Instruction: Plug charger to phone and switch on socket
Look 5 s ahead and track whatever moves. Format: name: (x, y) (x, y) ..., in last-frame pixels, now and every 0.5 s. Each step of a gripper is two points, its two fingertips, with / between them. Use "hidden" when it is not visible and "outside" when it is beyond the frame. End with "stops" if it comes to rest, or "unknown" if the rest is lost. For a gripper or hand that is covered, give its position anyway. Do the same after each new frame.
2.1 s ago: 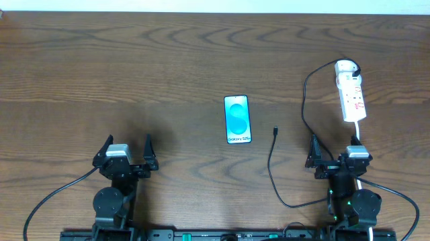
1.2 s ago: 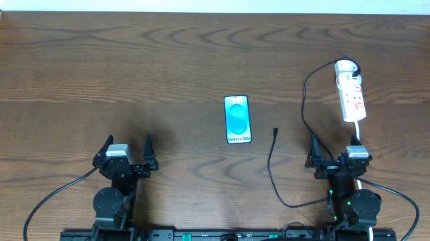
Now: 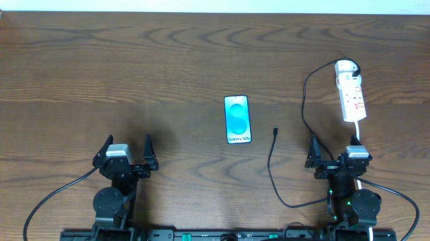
robot's left gripper: (113, 137)/(148, 136) (113, 137)/(147, 136) (113, 137)/(148, 136) (117, 138)/(150, 136) (113, 130)/(147, 129) (104, 122)/(141, 122) (128, 112)/(162, 109) (155, 110)/(183, 109) (162, 116)/(197, 115) (180, 117)/(215, 123) (184, 125)/(221, 126)

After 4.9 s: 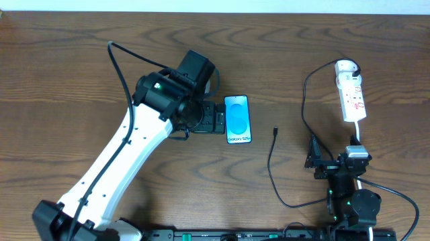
robot's left gripper: (186, 124)/(222, 125) (185, 110)/(221, 113) (196, 95)/(231, 97) (198, 95)/(233, 94) (208, 105)/(240, 104) (211, 108)/(242, 106) (220, 108)/(251, 106) (219, 113)/(250, 110) (220, 113)/(250, 110) (219, 116)/(249, 113) (220, 118)/(250, 116)

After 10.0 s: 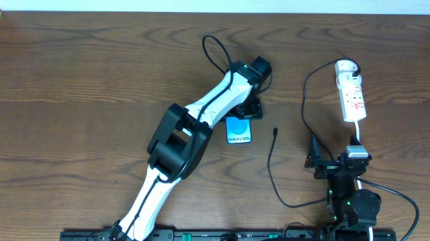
blue-screen Galaxy smartphone: (237, 119) (237, 119) (237, 119) (236, 122) (236, 126) (232, 122) (227, 117) stops
robot's left gripper: (226, 120)/(250, 119) (227, 120)/(249, 120) (227, 120)/(249, 119) (224, 124)/(246, 122) (226, 129)/(248, 122) (217, 125)/(239, 121) (214, 117)/(240, 116) (213, 119)/(239, 118) (214, 121)/(241, 120) stops

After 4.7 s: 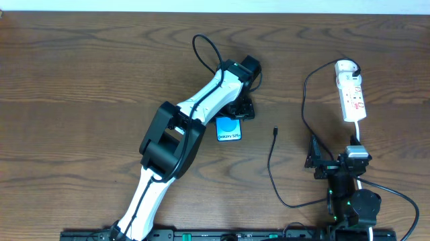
blue-screen Galaxy smartphone: (228, 116) (229, 116) (230, 116) (233, 115) (236, 114) (243, 110) (249, 101) (243, 88) (241, 82) (239, 80) (239, 79)
robot's left gripper: (216, 122)/(243, 120) (218, 121)/(243, 120) (219, 121)/(241, 120) (216, 123)/(238, 121) (224, 119)/(247, 116) (239, 122)/(262, 114) (243, 110)/(260, 93) (238, 97)/(249, 76) (234, 92)/(243, 69) stops

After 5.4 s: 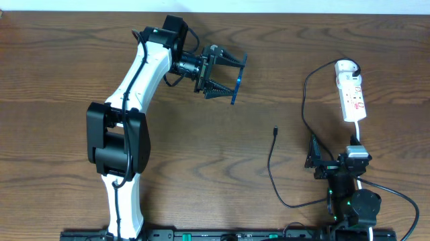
blue-screen Galaxy smartphone: (239, 79) (239, 79) (239, 79) (239, 79) (239, 79) (239, 79) (239, 79) (239, 79) (236, 77) (231, 75) (230, 74)
robot's left gripper: (235, 91)/(243, 67) (235, 91)/(243, 67) (235, 91)/(243, 67) (235, 91)/(243, 67) (235, 90)/(243, 67) (235, 90)/(243, 67) (235, 90)/(243, 67) (235, 90)/(243, 67) (234, 90)/(241, 65) (227, 86)/(232, 60) (226, 85)/(232, 60)
robot's right gripper: (313, 137)/(349, 136) (313, 137)/(349, 136) (313, 137)/(349, 136) (313, 137)/(349, 136) (313, 137)/(349, 136) (313, 137)/(349, 136) (313, 137)/(349, 136) (313, 137)/(349, 136) (313, 137)/(349, 136) (313, 137)/(349, 136) (298, 142)/(326, 135)

